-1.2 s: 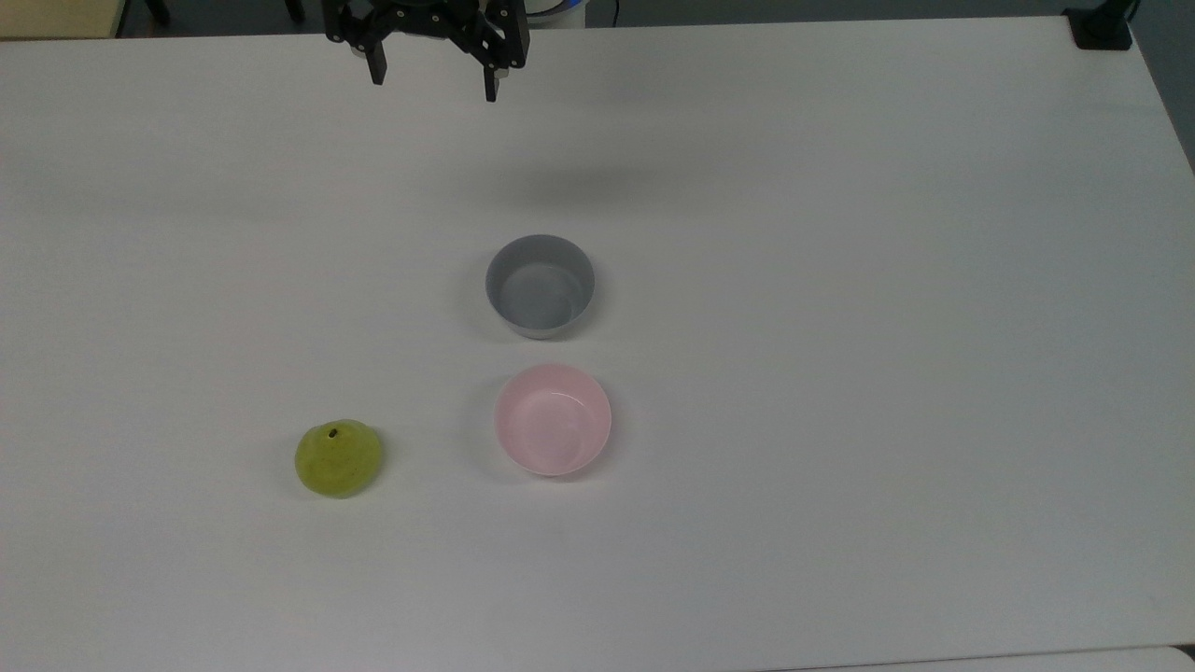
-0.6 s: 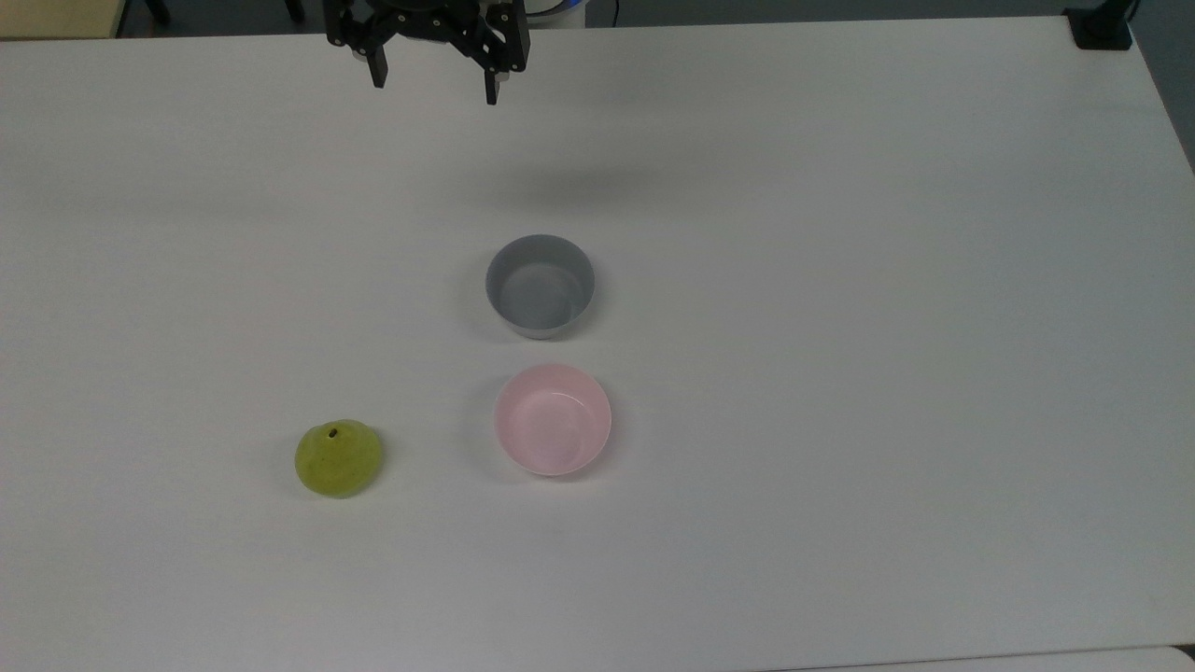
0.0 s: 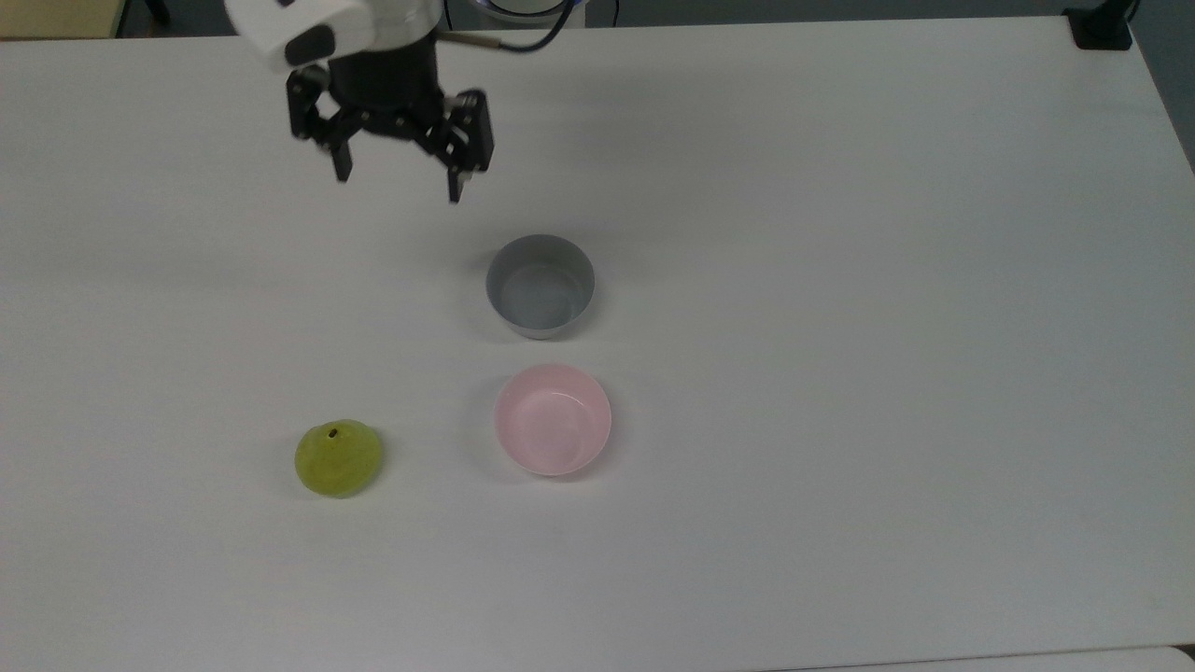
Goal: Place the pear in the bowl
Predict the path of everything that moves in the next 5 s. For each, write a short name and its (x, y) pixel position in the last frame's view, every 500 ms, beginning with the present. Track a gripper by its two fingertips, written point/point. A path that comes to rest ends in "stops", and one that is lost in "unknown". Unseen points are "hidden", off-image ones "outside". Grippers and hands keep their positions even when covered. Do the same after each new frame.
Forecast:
green pear: (338, 459) (338, 459) (338, 459) (334, 459) (327, 459) (313, 461) (279, 405) (378, 340) (485, 340) (546, 370) (550, 402)
gripper: (350, 173)/(452, 192) (297, 304)/(390, 327) (284, 393)/(371, 416) (282, 434)/(367, 456) (290, 445)/(363, 464) (285, 448)/(358, 467) (241, 400)/(323, 424) (307, 311)/(395, 333) (482, 322)/(567, 336) (512, 367)/(591, 378) (512, 397)/(587, 407)

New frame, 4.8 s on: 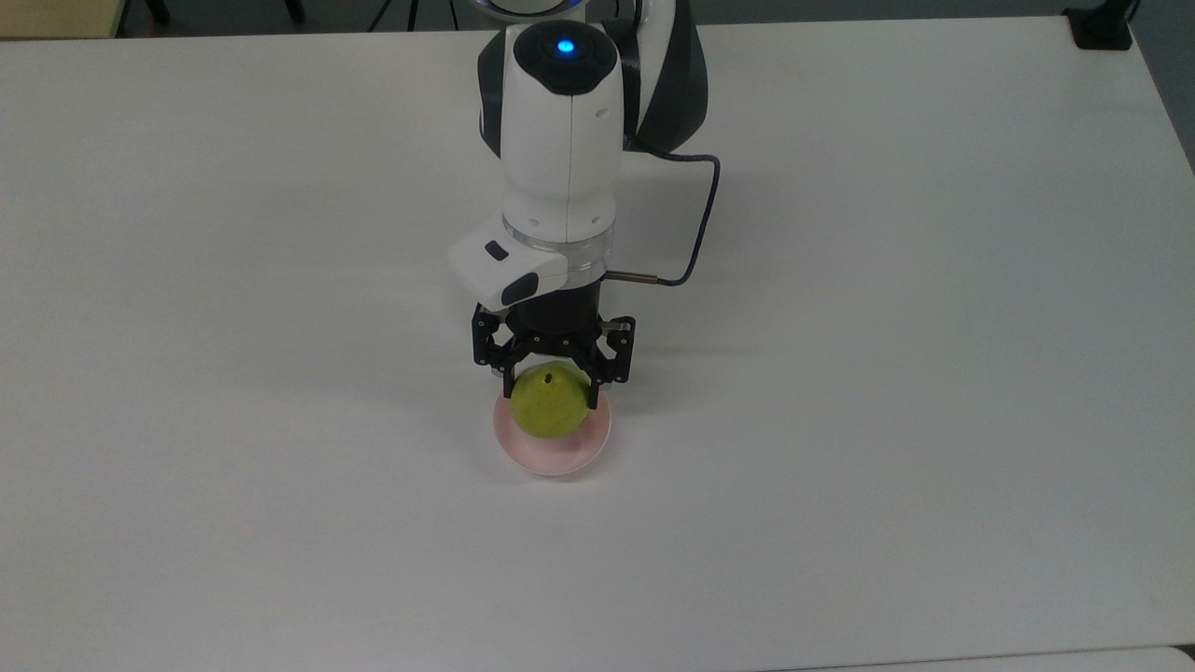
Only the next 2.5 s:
gripper: (513, 393)/(589, 404) (513, 402)/(586, 412) (508, 401)/(589, 412) (492, 399)/(582, 413) (436, 293)/(534, 313) (395, 137)/(499, 144)

